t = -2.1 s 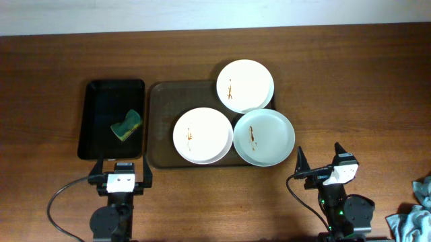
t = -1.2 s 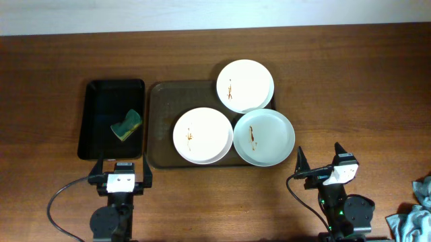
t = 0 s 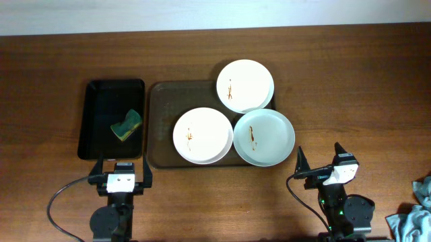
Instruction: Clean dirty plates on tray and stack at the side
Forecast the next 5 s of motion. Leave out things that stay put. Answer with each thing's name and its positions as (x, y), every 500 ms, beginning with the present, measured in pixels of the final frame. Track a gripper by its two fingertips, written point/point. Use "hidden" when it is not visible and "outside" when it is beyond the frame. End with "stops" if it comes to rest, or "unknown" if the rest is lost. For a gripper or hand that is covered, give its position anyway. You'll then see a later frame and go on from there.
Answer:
green and yellow sponge: (127, 125) hidden hidden hidden hidden (127, 125) (127, 126) (127, 127) (134, 131) stops
robot's left gripper: (104, 153)/(142, 154) (112, 148)/(151, 152) (108, 121)/(149, 129) (125, 110)/(161, 114) (106, 130)/(139, 122) (85, 122)/(109, 113) (110, 108)/(129, 119) (126, 124)/(132, 128) (139, 125)/(142, 126) (136, 129)/(142, 130) (141, 134)/(141, 134)
robot's right gripper: (300, 147)/(334, 143) (301, 146)/(336, 142) (313, 133)/(353, 129) (275, 104)/(296, 96) (231, 114)/(253, 112) (230, 115)/(254, 114) (231, 119)/(258, 118) (232, 119)/(259, 118) stops

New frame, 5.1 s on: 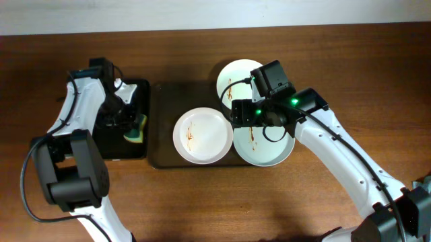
green and yellow sponge: (136, 128) (120, 116) (124, 111) (129, 107) (165, 113) (179, 121) (181, 116) (176, 120) (160, 96) (141, 86) (137, 85)
pale pink plate: (203, 136) (203, 136) (195, 132) (187, 128) (187, 126) (188, 128) (188, 129) (186, 130) (187, 131) (196, 115) (207, 99)
robot's left gripper: (139, 128)/(139, 128) (122, 112)/(122, 112) (129, 106)/(129, 106) (130, 103)/(130, 103) (171, 106)/(171, 106) (181, 125)/(181, 125) (184, 117)/(184, 117) (178, 130)/(178, 130) (161, 101)/(161, 101) (138, 81)/(138, 81) (138, 80)/(138, 80)
robot's right gripper: (231, 116)/(257, 115) (222, 110)/(242, 111) (218, 122)/(230, 120) (216, 127)/(216, 127) (216, 127)/(216, 127) (216, 128)/(216, 128) (216, 128)/(217, 128) (215, 129)/(215, 129) (215, 131)/(215, 131) (231, 118)/(231, 118) (230, 104)/(230, 104)

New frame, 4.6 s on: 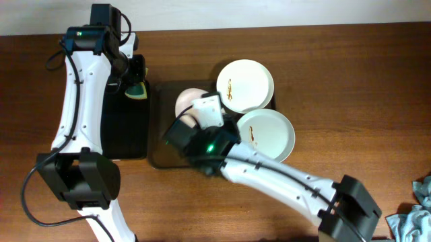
green and yellow sponge: (137, 85) (137, 85) (137, 87) (142, 86) (145, 86) (145, 88) (145, 88) (149, 91) (169, 103) (187, 123) (193, 128)
pale pink plate: (198, 111) (209, 96) (213, 109) (287, 110) (331, 111) stops
pale blue plate: (264, 137) (264, 137) (264, 137) (264, 137) (264, 137) (262, 136) (246, 134) (206, 132) (201, 131) (199, 133) (197, 134)
robot's left gripper: (138, 80)/(138, 80) (138, 80)/(138, 80) (138, 82)/(138, 82) (138, 82)/(138, 82) (147, 81)/(147, 81) (147, 84)/(147, 84) (147, 84)/(147, 84) (152, 86)/(152, 86) (176, 98)/(176, 98) (189, 120)/(189, 120) (200, 119)/(200, 119)
robot's right gripper: (227, 115)/(227, 115) (229, 104)/(230, 104) (250, 108)/(250, 108) (357, 107)/(357, 107) (337, 113)/(354, 125) (291, 134)/(303, 135) (275, 134)/(276, 134) (234, 140)/(235, 140) (231, 136)/(233, 137) (227, 136)/(227, 136) (227, 136)/(227, 136)

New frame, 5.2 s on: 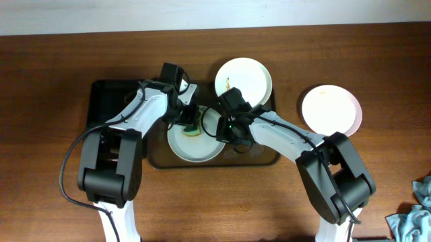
green and yellow sponge: (193, 124) (180, 132) (179, 128) (170, 112) (160, 92) stops
pale blue plate: (197, 134) (194, 138) (195, 133) (205, 119) (220, 100) (222, 104) (282, 108) (331, 111) (333, 112) stops
cream white plate: (243, 84) (243, 84) (243, 84) (243, 84) (243, 84) (243, 84) (243, 84) (240, 88) (227, 109) (214, 130) (214, 129)
robot's left gripper: (194, 123)/(194, 123) (181, 125)/(181, 125) (195, 124)/(195, 124) (162, 94)/(162, 94) (162, 89)/(162, 89) stops
robot's right gripper: (226, 137)/(226, 137) (224, 136)/(225, 136) (224, 137)/(225, 137) (232, 134)/(233, 134) (240, 105)/(240, 105) (250, 103)/(250, 103) (320, 100)/(320, 100) (344, 112)/(365, 126) (258, 101)/(270, 105) (234, 140)/(245, 141) (237, 117)/(241, 115)

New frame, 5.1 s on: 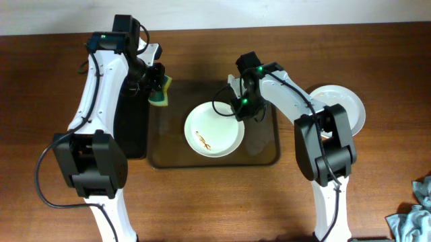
green and yellow sponge: (160, 91) (187, 116) (188, 118) (183, 104) (164, 91) (151, 85) (135, 89) (116, 105) (121, 114) stops
cream white plate: (214, 129) (199, 117) (200, 115) (199, 117) (225, 105) (288, 96) (346, 102) (333, 111) stops
robot's left gripper: (162, 88)/(162, 88) (190, 115)/(190, 115) (188, 132)/(188, 132) (189, 116)/(189, 116) (153, 82)/(153, 82) (152, 82)/(152, 82) (152, 82)/(152, 82) (104, 101)/(114, 98) (108, 98)/(138, 90) stops
robot's right gripper: (238, 117)/(238, 117) (227, 125)/(227, 125) (226, 125)/(226, 125) (226, 124)/(226, 125) (280, 111)/(280, 111) (289, 105)/(289, 105) (367, 115)/(372, 118) (308, 94)/(339, 106) (344, 138)/(390, 148) (318, 136)/(352, 138) (306, 144)/(337, 146)

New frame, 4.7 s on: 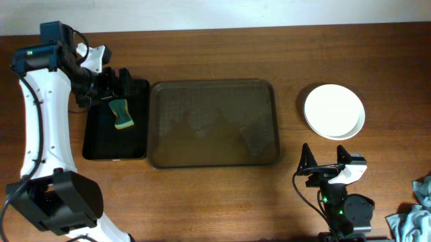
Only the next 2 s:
robot's left gripper: (108, 98)/(138, 90) (104, 83)/(135, 78) (111, 138)/(151, 149) (120, 149)/(157, 157) (120, 149)/(157, 157)

